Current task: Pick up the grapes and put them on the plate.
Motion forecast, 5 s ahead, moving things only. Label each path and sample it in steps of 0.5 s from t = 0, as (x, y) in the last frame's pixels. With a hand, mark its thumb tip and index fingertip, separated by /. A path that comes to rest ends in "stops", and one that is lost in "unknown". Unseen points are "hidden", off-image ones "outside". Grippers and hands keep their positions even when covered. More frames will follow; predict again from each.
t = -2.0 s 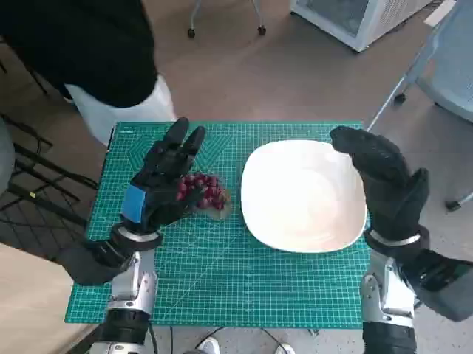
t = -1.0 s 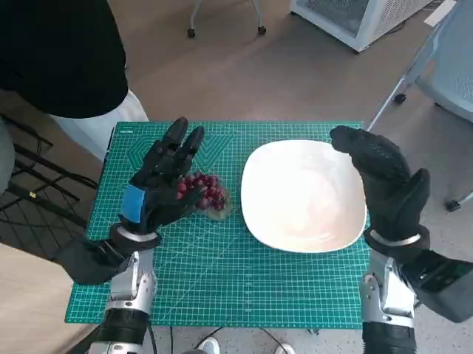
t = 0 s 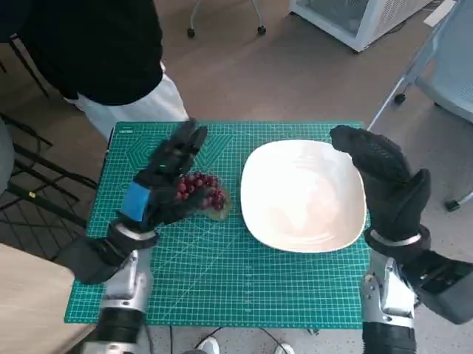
left robot hand: (209, 190)/(205, 128) (204, 205)/(200, 128) (191, 215)/(203, 146) (190, 215)/(211, 148) (193, 212)/(213, 152) (192, 210)/(207, 159) (194, 210)/(208, 159) (195, 210)/(210, 160) (196, 208)/(210, 162) (197, 203)/(208, 164) (198, 200)/(207, 166)

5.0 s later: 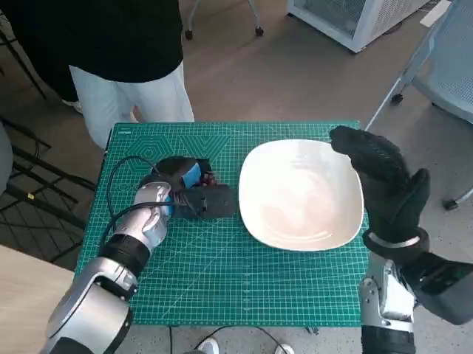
bunch of red grapes: (196, 189) (196, 189) (195, 188) (192, 186) (190, 178) (190, 166) (199, 157) (271, 161) (308, 170) (317, 181) (309, 191)
left robot hand: (198, 200)/(207, 166) (198, 200)/(207, 166) (197, 199)/(206, 165) (195, 196)/(205, 164) (194, 188)/(206, 155) (194, 178)/(208, 143) (205, 170)/(219, 132) (276, 173)/(293, 136) (312, 181)/(333, 147) (324, 192)/(346, 155) (321, 202)/(342, 158)
right robot hand: (423, 170)/(333, 133) (423, 171)/(332, 133) (423, 171)/(332, 133) (422, 171)/(332, 132) (422, 170)/(333, 131) (422, 169)/(334, 131) (427, 169)/(338, 129) (443, 175)/(347, 130) (461, 187)/(360, 137) (466, 192)/(365, 140) (469, 195)/(369, 140)

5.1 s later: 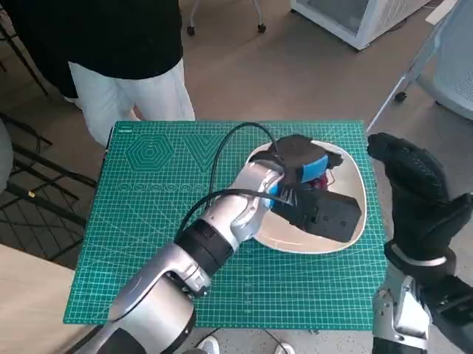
bunch of red grapes: (307, 192) (306, 204) (306, 210) stops
left robot hand: (320, 204)/(341, 159) (320, 208)/(348, 161) (314, 192)/(349, 138) (281, 150)/(295, 88) (240, 154)/(250, 80) (194, 188)/(210, 101) (184, 198)/(198, 106) (183, 199)/(198, 107) (192, 190)/(198, 110) (205, 178)/(198, 112) (215, 180)/(208, 120)
right robot hand: (470, 195)/(370, 140) (466, 196)/(369, 141) (460, 195)/(365, 141) (454, 192)/(360, 141) (448, 188)/(355, 139) (442, 182)/(350, 136) (440, 175)/(347, 131) (434, 176)/(343, 132) (432, 179)/(342, 134) (430, 181)/(341, 136) (428, 181)/(340, 137)

